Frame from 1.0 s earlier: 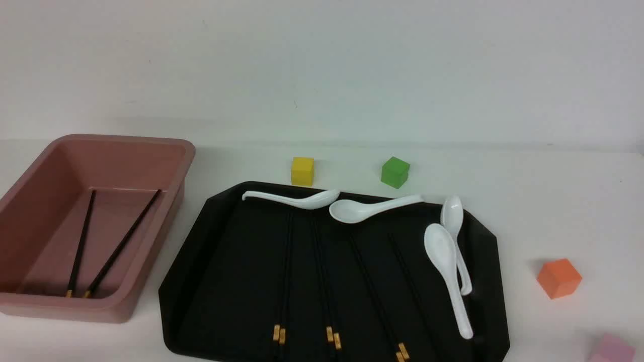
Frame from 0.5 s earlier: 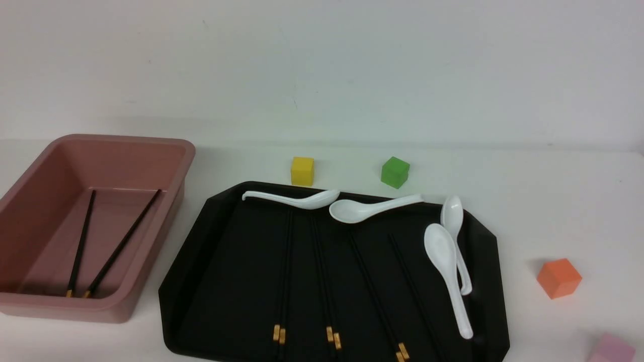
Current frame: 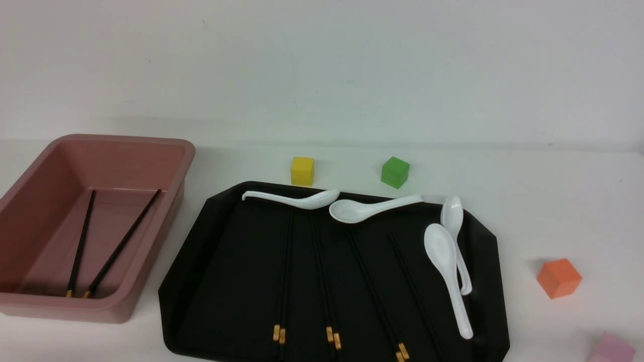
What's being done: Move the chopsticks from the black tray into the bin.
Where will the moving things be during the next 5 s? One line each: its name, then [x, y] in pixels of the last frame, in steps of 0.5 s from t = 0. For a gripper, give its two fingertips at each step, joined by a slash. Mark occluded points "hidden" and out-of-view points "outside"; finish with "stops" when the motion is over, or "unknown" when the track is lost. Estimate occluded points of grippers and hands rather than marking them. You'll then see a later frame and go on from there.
black chopstick with gold band: [283, 285] [283, 285] [283, 285] [283, 285] [283, 285] [283, 285] [281, 284] [213, 241] [110, 197] [103, 233] [106, 235]
black chopstick with gold band: [288, 287] [288, 287] [288, 287] [288, 287] [288, 287] [288, 287] [286, 286] [218, 243] [116, 199] [110, 235] [121, 240]
robot's left gripper: outside outside outside [113, 332]/[113, 332] [244, 319]/[248, 319] [259, 290]/[286, 289] [274, 300]/[293, 299] [246, 240]/[257, 238] [89, 203]/[100, 201] [97, 229]/[116, 224] [67, 186]/[75, 185]

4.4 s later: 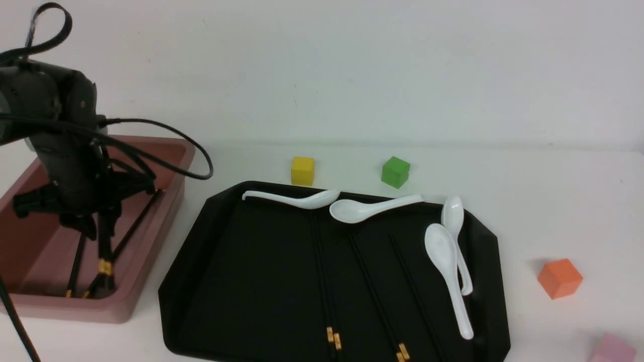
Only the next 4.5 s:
black chopstick with gold band: [108, 234] [118, 239] [129, 244] [138, 247] stops
robot's left gripper: [96, 233]/[111, 230] [72, 195]/[88, 192] [31, 207]/[31, 207] outside outside outside outside stops

